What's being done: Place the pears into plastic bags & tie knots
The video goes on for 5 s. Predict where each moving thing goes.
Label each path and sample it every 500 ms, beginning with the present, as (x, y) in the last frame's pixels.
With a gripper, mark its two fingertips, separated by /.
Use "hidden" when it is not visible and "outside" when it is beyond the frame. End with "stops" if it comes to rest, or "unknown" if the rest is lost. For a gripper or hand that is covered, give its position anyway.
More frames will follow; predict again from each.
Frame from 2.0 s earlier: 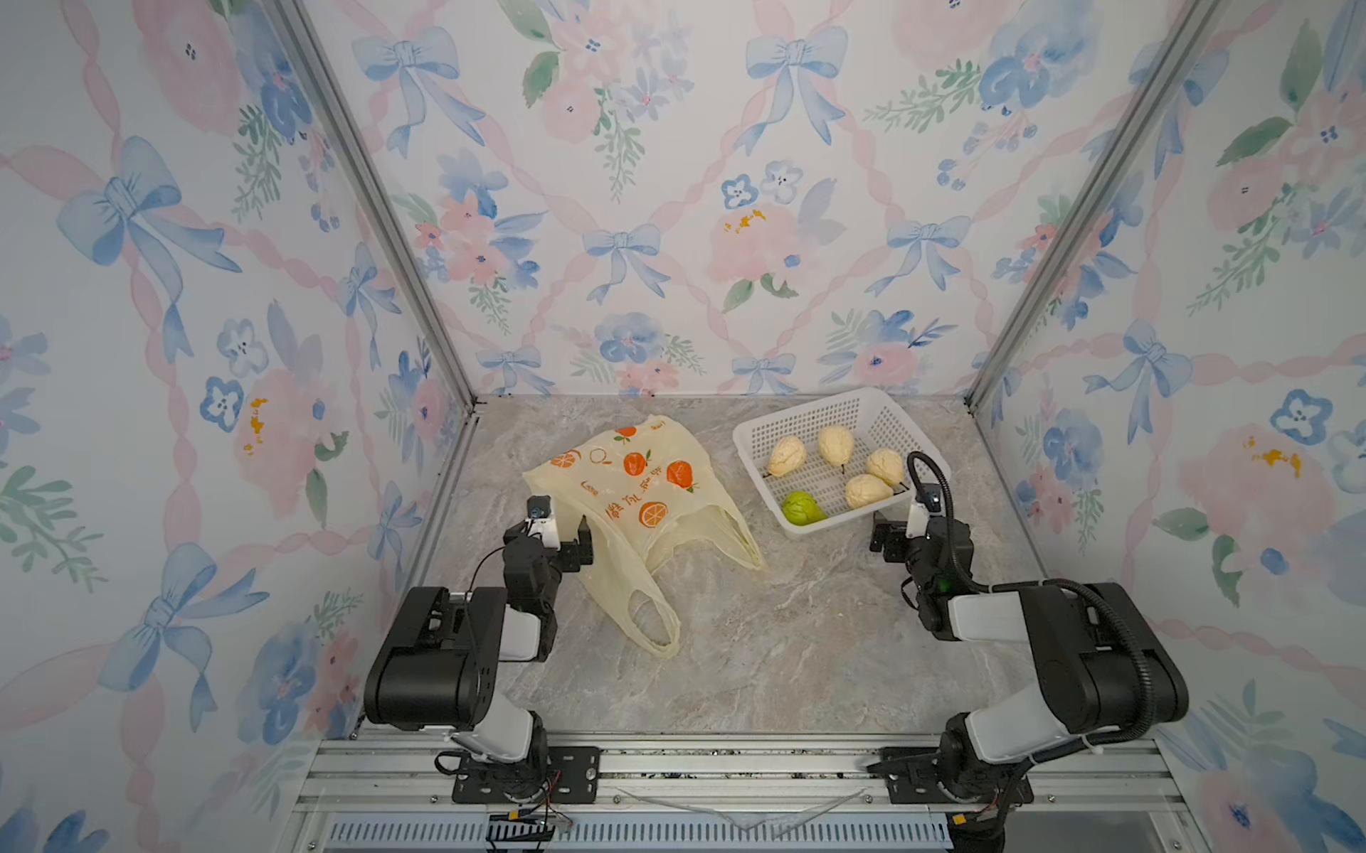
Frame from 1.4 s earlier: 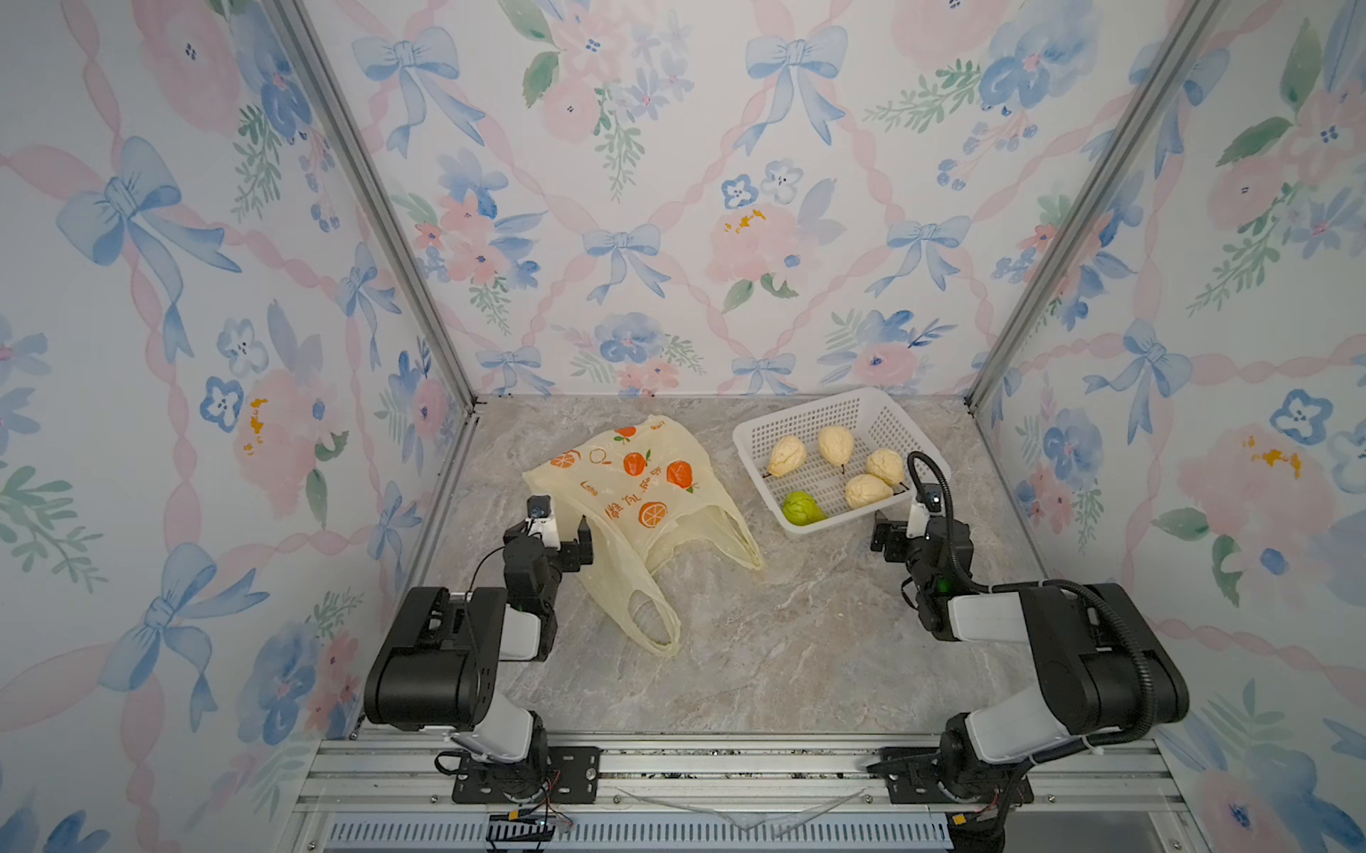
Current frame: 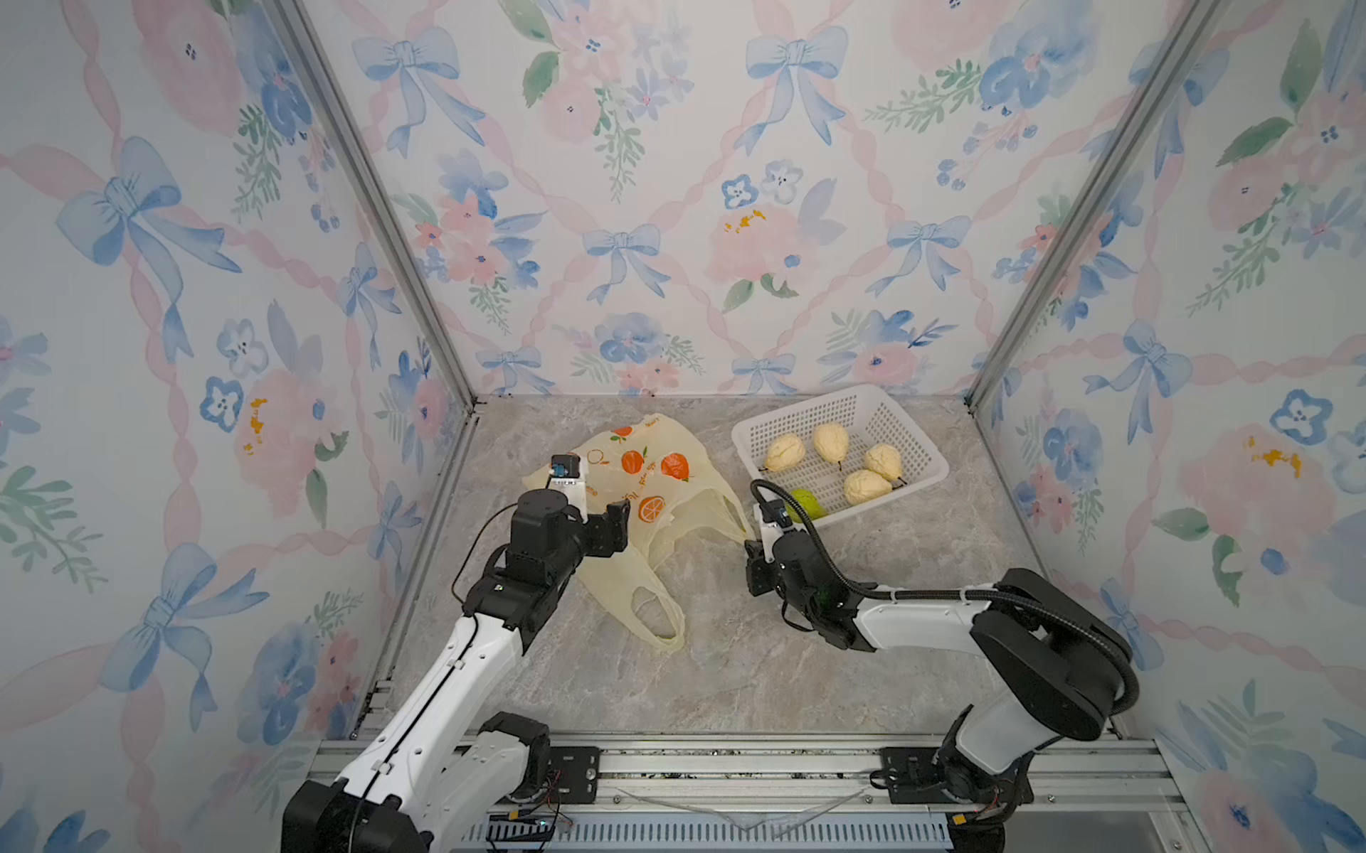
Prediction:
yellow plastic bag with orange print: (636, 510) (679, 501) (689, 504) (684, 511) (676, 526) (665, 542) (672, 542) (661, 543) stops
robot's left gripper: (583, 503)/(627, 505) (637, 473)/(685, 485) (672, 493)/(694, 499) (670, 479)/(671, 479) (669, 489)/(669, 489) (673, 495)/(674, 495) (674, 510)/(675, 510) (671, 506)/(672, 507) (668, 489)/(669, 489) (664, 497)/(664, 497) (660, 497)/(661, 497)
robot's right gripper: (745, 545)/(748, 544) (744, 494)/(744, 493) (744, 468)/(744, 468) (779, 464)/(780, 463) (757, 488)/(784, 483) (729, 569)/(735, 567) (774, 531)/(809, 523) (686, 540)/(696, 535) (708, 556)/(714, 554) (731, 510)/(752, 505) (783, 430)/(814, 438)

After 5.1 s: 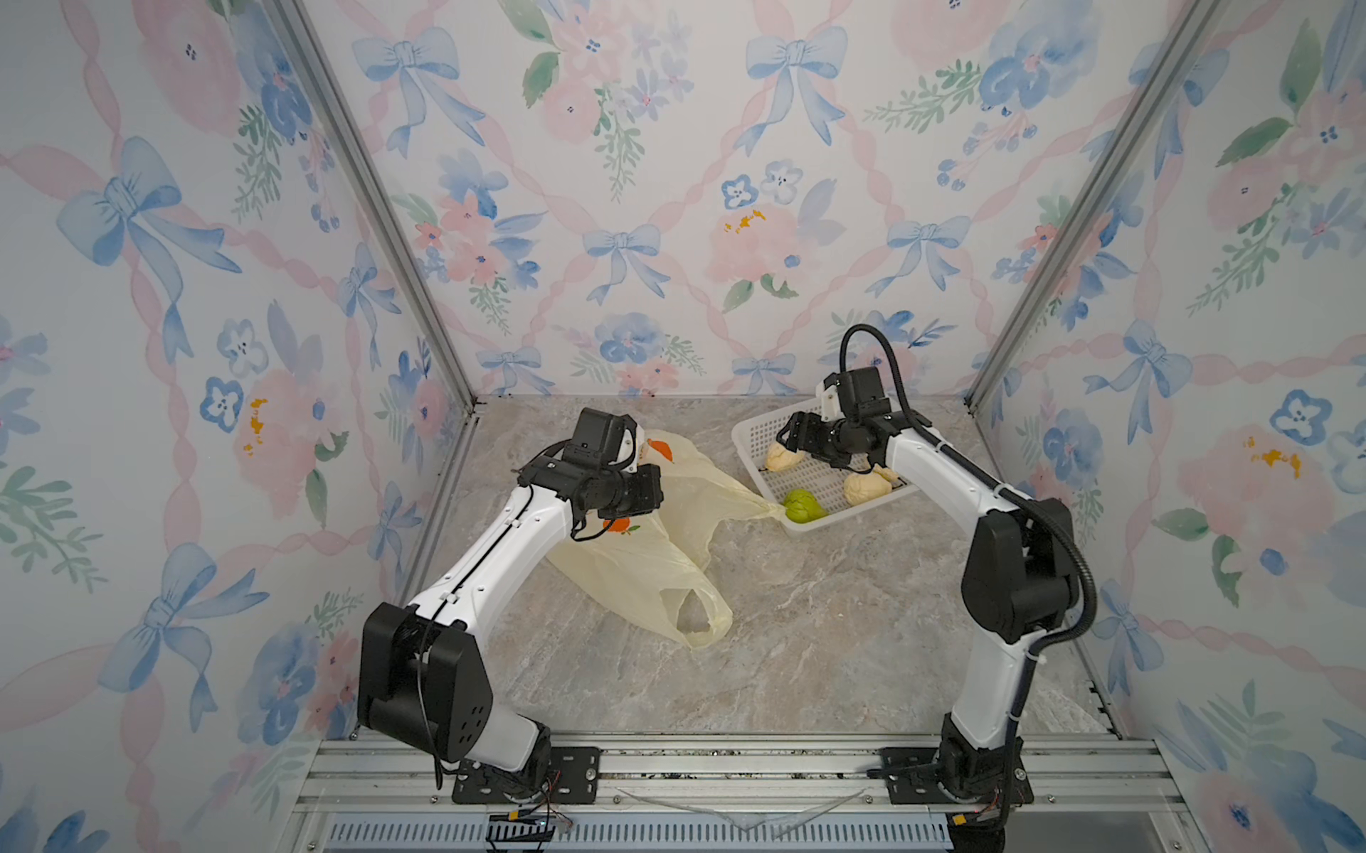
yellow plastic bag with orange print: (657, 535) (657, 535) (657, 535) (660, 531) (660, 532) (640, 540) (635, 525) (640, 559) (651, 561) (654, 559) (642, 556)
pale yellow pear: (785, 452) (785, 452) (794, 456) (771, 456) (723, 493) (689, 508) hidden (721, 495) (762, 493) (753, 500) (700, 533)
robot's left gripper: (660, 497)/(661, 497) (661, 497)/(662, 497) (661, 497)/(661, 496) (659, 482)/(660, 482) (665, 482)/(666, 481) (674, 491)/(675, 491) (679, 502)/(679, 502) (676, 538)/(677, 538) (675, 538)/(676, 538) (681, 533)/(682, 533) (689, 510)/(690, 510)
robot's right gripper: (780, 436)/(810, 447) (772, 439)/(796, 462) (787, 441)/(805, 458) (759, 439)/(782, 443) (717, 490)/(745, 479) (671, 519)/(693, 503) (684, 491)/(711, 488) (706, 484)/(732, 487) (750, 480)/(777, 488) (749, 477)/(776, 483) (671, 538)/(694, 541)

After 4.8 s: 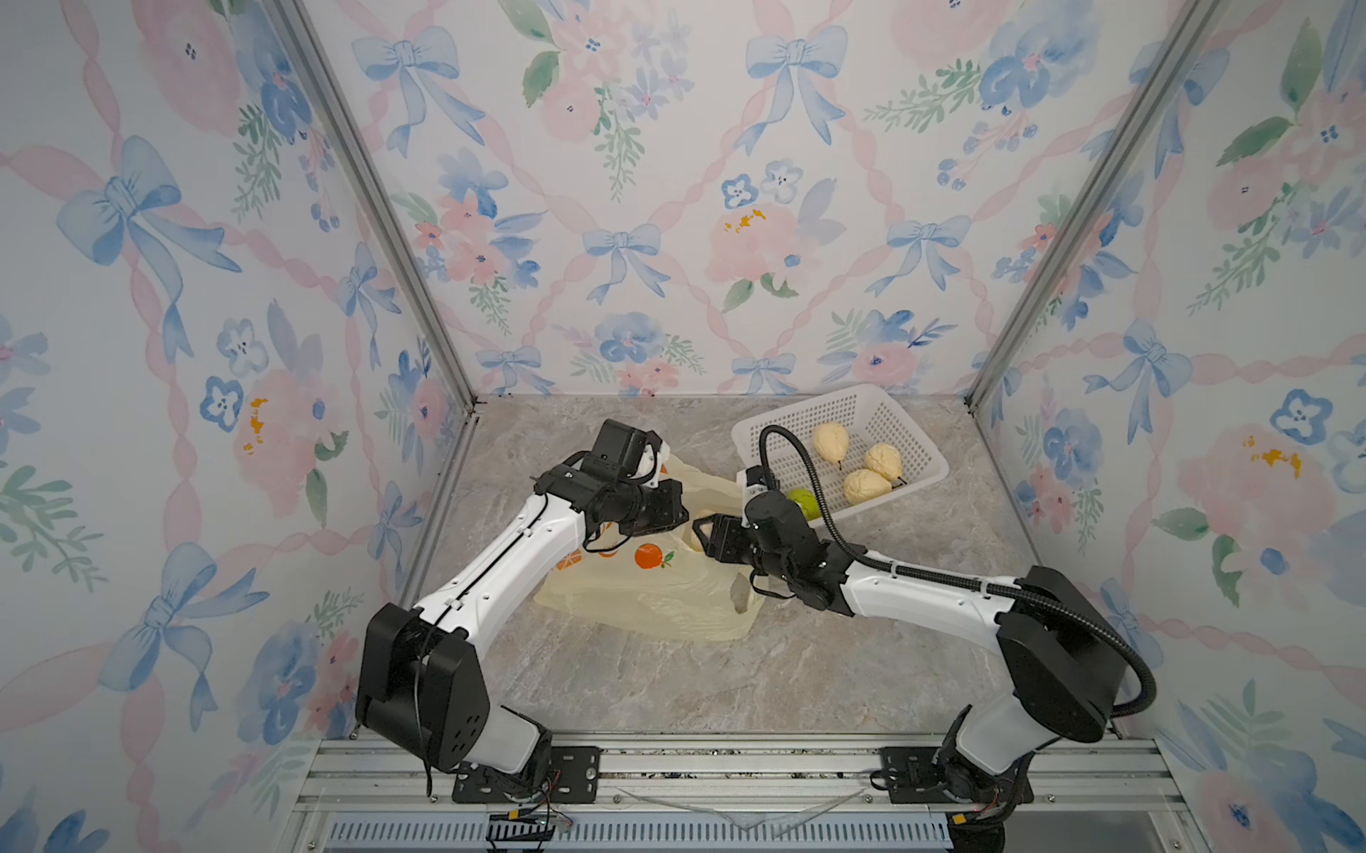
yellow plastic bag with orange print: (651, 557) (630, 555) (615, 560) (631, 556) (636, 555) (636, 556) (646, 544) (661, 522) (672, 516) (679, 523) (685, 523)
pale yellow pear: (700, 533) hidden hidden (666, 535) (663, 536) (660, 537) (670, 540) hidden hidden hidden (668, 535)
robot's left gripper: (686, 517)/(687, 517) (688, 520)/(688, 520) (665, 525)/(666, 525) (666, 527)/(666, 527) (639, 527)/(639, 527) (647, 532)/(648, 532) (650, 514)/(650, 514) (652, 480)/(652, 480) (654, 488)/(662, 489) (633, 480)/(673, 483) (606, 571)/(657, 561)
robot's right gripper: (696, 524)/(721, 527) (642, 520)/(664, 526) (622, 517)/(652, 528) (676, 551)/(712, 554) (718, 548)/(754, 544) (735, 537)/(772, 517) (738, 537)/(739, 537) (696, 455)/(696, 455) (723, 407)/(723, 407) (726, 425)/(726, 425) (717, 413)/(717, 413)

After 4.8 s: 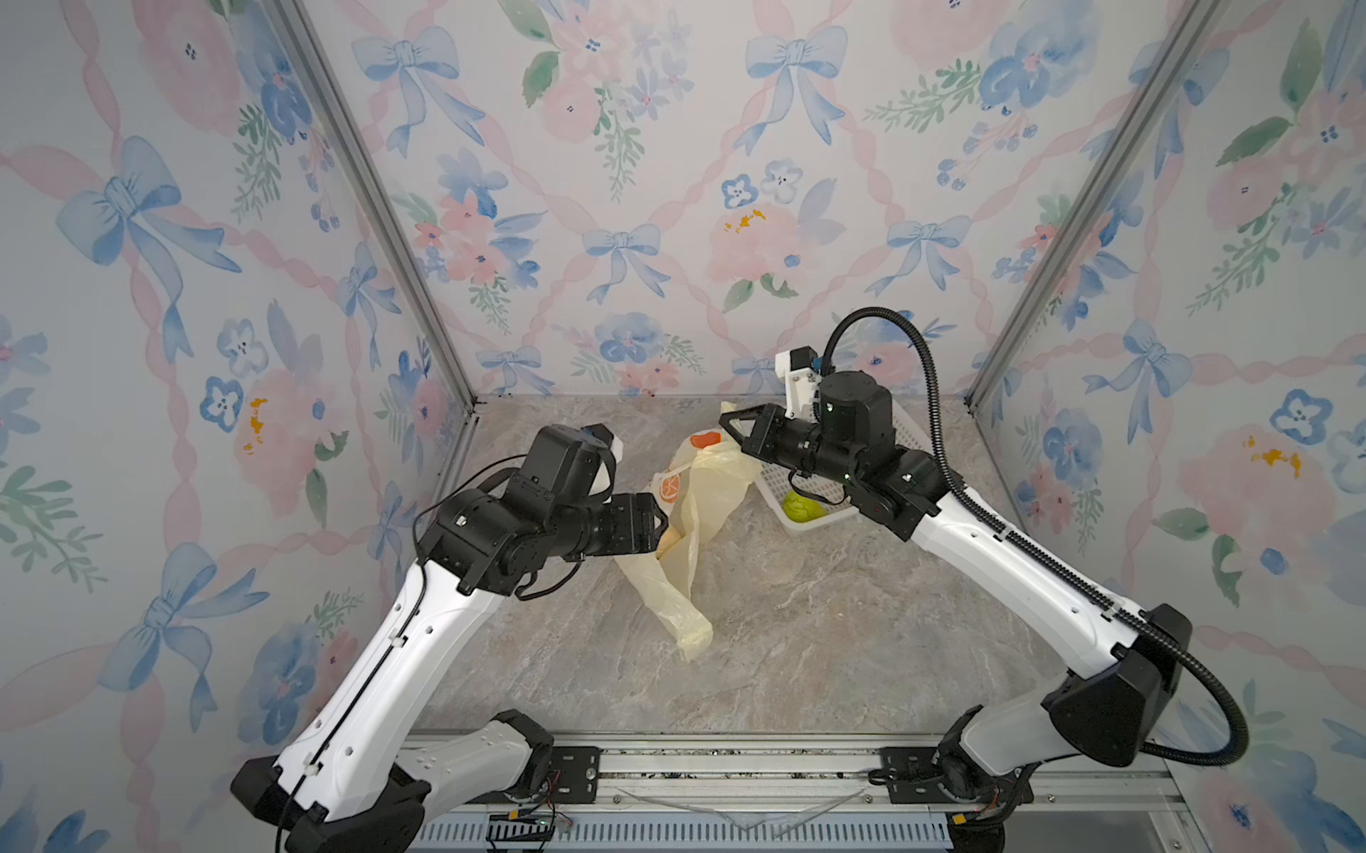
pale yellow pear: (668, 535) hidden hidden hidden (683, 650) hidden (628, 607) stops
robot's left gripper: (617, 527)/(665, 523) (662, 609)/(714, 599) (695, 544)/(695, 544) (571, 423)/(572, 423) (618, 462)/(619, 462) (623, 435)/(624, 435) (623, 477)/(624, 477) (620, 494)/(621, 494) stops
robot's right gripper: (721, 419)/(722, 419) (712, 414)/(712, 414) (729, 418)/(729, 418) (794, 410)/(794, 410) (763, 462)/(793, 460) (701, 459)/(717, 453) (663, 502)/(677, 497) (755, 474)/(789, 467) (812, 422)/(846, 427) (812, 424)/(848, 426) (813, 440)/(839, 443)

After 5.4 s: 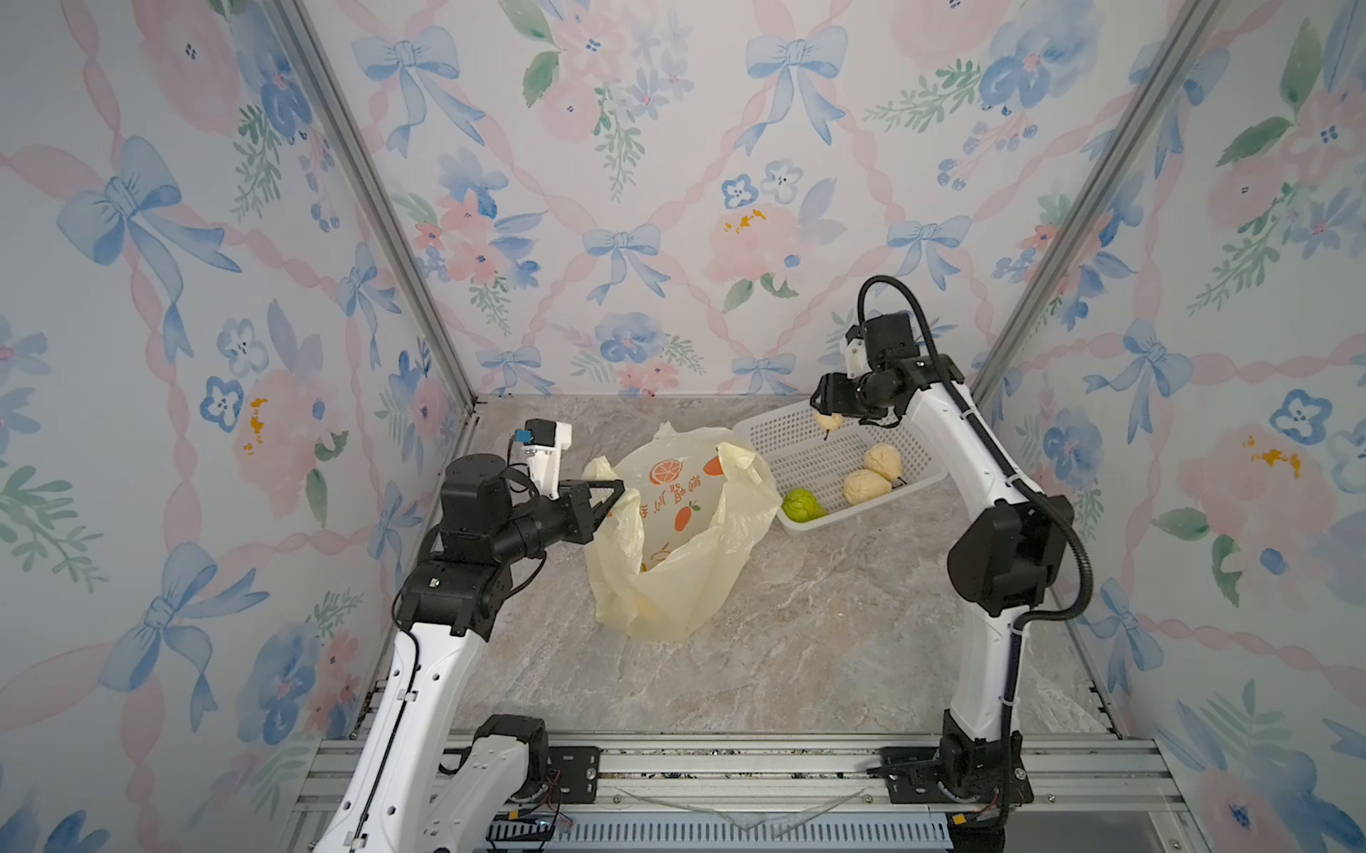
pale yellow pear: (830, 412) (706, 392) hidden (689, 542) (689, 546) (689, 546) (689, 546) (689, 546) (689, 546) (689, 546) hidden
green pear: (800, 505) (800, 505) hidden (800, 505) (800, 505) (802, 505) (810, 502) (823, 493) (764, 411) (664, 501) hidden
robot's right gripper: (813, 402)/(842, 405) (690, 398)/(721, 386) (647, 528)/(676, 510) (657, 516)/(696, 494) (782, 400)/(821, 398) (805, 474)/(840, 473) (786, 515)/(819, 510) (797, 498)/(823, 494) (760, 418)/(790, 405) (659, 537)/(682, 518) (658, 567)/(691, 543)

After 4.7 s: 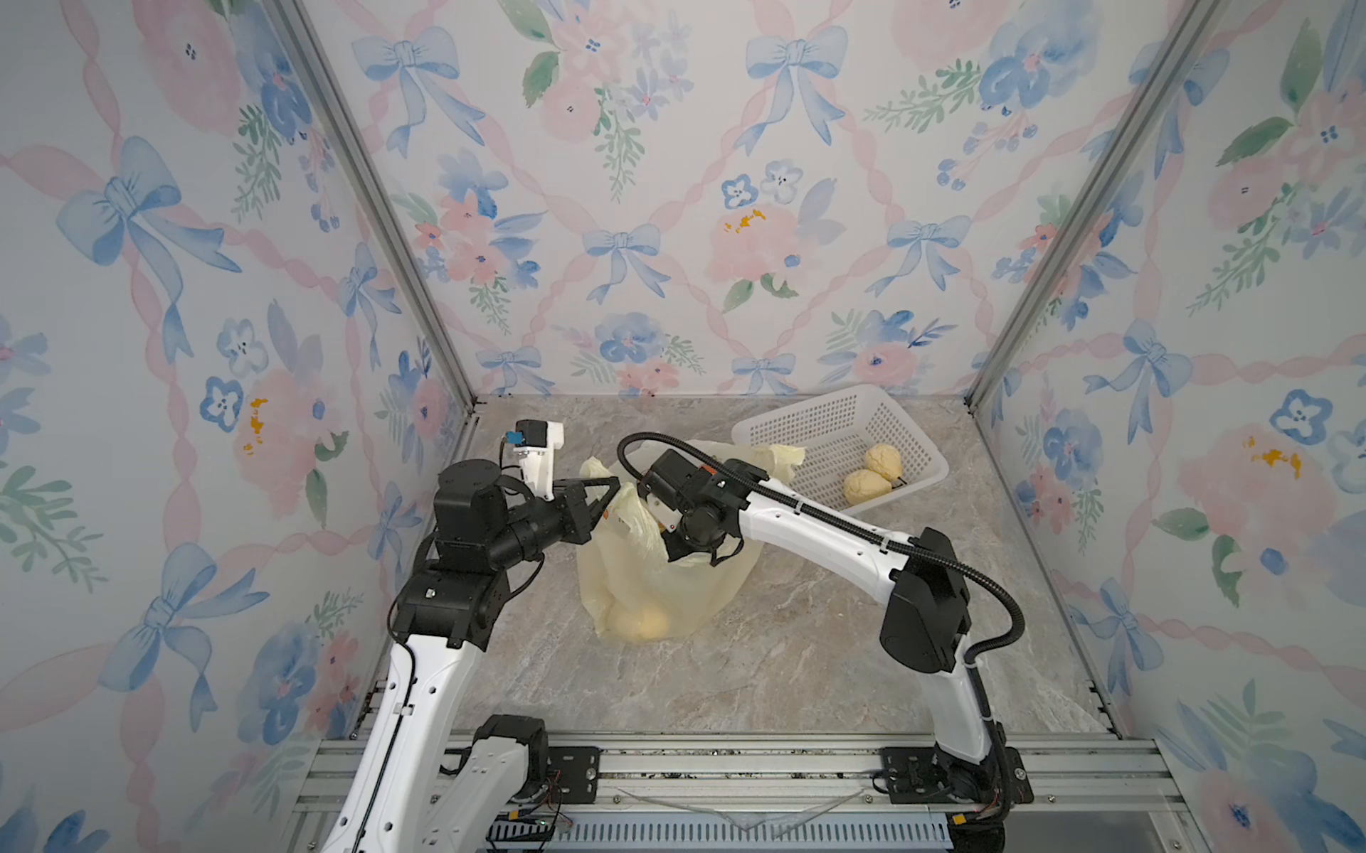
pale yellow pear: (864, 486) (864, 486) (864, 486) (862, 487) (858, 483) (851, 450) (758, 451) (679, 508) (696, 548) stops
robot's right gripper: (663, 566)/(688, 547) (667, 532)/(701, 511) (807, 394)/(843, 393) (837, 469)/(880, 467) (833, 491)/(867, 486) (838, 438)/(875, 438) (718, 440)/(751, 427) (649, 537)/(680, 521) (646, 534)/(684, 515) (785, 388)/(826, 388) (863, 437)/(905, 441)

